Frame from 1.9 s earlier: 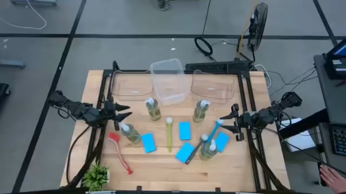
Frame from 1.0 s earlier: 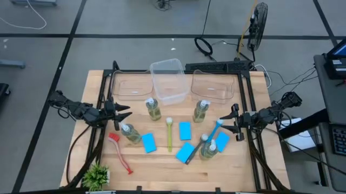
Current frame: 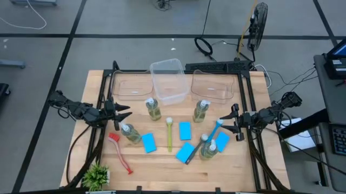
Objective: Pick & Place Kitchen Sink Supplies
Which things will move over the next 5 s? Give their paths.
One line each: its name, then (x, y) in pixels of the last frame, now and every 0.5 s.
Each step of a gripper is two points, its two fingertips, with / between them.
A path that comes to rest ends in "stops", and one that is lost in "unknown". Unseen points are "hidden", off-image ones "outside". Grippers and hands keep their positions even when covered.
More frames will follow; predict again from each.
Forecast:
robot's left gripper: (131, 108)/(132, 113) (131, 108)/(132, 113) (131, 108)/(132, 113) (131, 108)/(132, 113) (129, 103)/(130, 108) (126, 97)/(128, 102) stops
robot's right gripper: (220, 127)/(219, 120) (220, 127)/(219, 120) (222, 125)/(220, 119) (229, 117)/(227, 111) (229, 107)/(228, 102) (216, 110)/(217, 104) (210, 110)/(215, 101) (208, 112)/(214, 103) (204, 110)/(210, 100) (198, 106)/(205, 98) (196, 104)/(201, 98)

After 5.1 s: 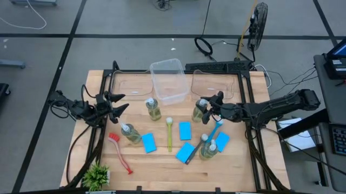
green soap pump bottle: (200, 111) (197, 112) (193, 109) (192, 108) (191, 112) (188, 119) (184, 126) stops
robot's left gripper: (126, 95)/(129, 105) (126, 96)/(128, 104) (122, 90)/(123, 99) (132, 85)/(137, 98) (163, 95)/(169, 108) (181, 109)/(185, 123) (183, 115)/(187, 128) (185, 117)/(189, 128) (188, 119)/(190, 126) stops
robot's right gripper: (196, 104)/(200, 98) (195, 102)/(197, 99) (196, 97)/(197, 94) (195, 95)/(197, 91) (194, 102)/(195, 98) (190, 107)/(190, 103) (185, 114)/(184, 110) (183, 117)/(182, 113) (183, 117)/(182, 113) (184, 118)/(182, 112) (188, 120)/(186, 114)

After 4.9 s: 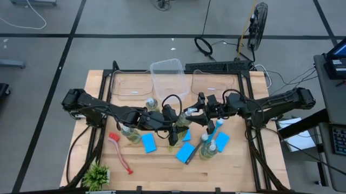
green soap pump bottle: (183, 125) (182, 117) (176, 82) (171, 56) (171, 60) (168, 62) (164, 64) (163, 66) (162, 67) (164, 67) (168, 67)
robot's left gripper: (186, 119)/(189, 125) (185, 112)/(188, 118) (181, 73)/(186, 80) (170, 47)/(176, 51) (173, 54)/(178, 58) (162, 55)/(168, 57) (162, 58)/(167, 59) (159, 59)/(166, 60) (158, 60)/(167, 62) (159, 60)/(167, 62) (166, 59)/(174, 62)
robot's right gripper: (187, 120)/(185, 113) (199, 123)/(198, 117) (206, 122)/(205, 116) (206, 122)/(205, 116) (204, 115)/(205, 109) (204, 114)/(205, 108) stops

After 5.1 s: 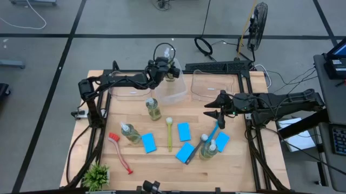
robot's left gripper: (166, 59)/(174, 62) (167, 60)/(175, 63) (169, 61)/(177, 64) (168, 58)/(179, 63) (165, 51)/(177, 58) (152, 43)/(167, 51) (153, 53)/(167, 64) (151, 63)/(165, 75) (157, 78)/(168, 90) (147, 86)/(158, 96) (140, 99)/(150, 109)
robot's right gripper: (204, 112)/(205, 107) (204, 113)/(205, 107) (204, 113)/(205, 107) (204, 113)/(205, 107) (204, 113)/(205, 107) (204, 113)/(205, 107) (216, 111)/(216, 105) (219, 113)/(219, 107) stops

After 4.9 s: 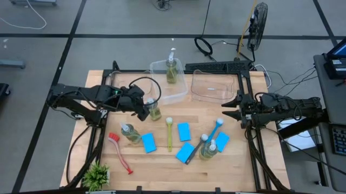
robot's left gripper: (139, 98)/(150, 108) (140, 99)/(149, 110) (134, 98)/(145, 109) (137, 99)/(147, 110) (141, 100)/(151, 111) (144, 104)/(154, 115) (143, 106)/(153, 118) (150, 106)/(158, 120) (156, 105)/(163, 120) (157, 104)/(164, 119) (148, 95)/(158, 108)

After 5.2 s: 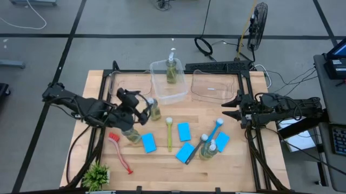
green soap pump bottle: (154, 109) (154, 109) (154, 109) (154, 109) (154, 109) (153, 109) (153, 109) (153, 108) (154, 105) (156, 100) (158, 97)
robot's left gripper: (142, 91)/(153, 103) (141, 98)/(152, 110) (143, 97)/(154, 108) (150, 93)/(160, 104) (151, 95)/(160, 105) (152, 91)/(162, 102) (150, 91)/(160, 102) (152, 94)/(157, 100) (155, 95)/(158, 98) (158, 83)/(161, 87) (157, 80)/(160, 84)

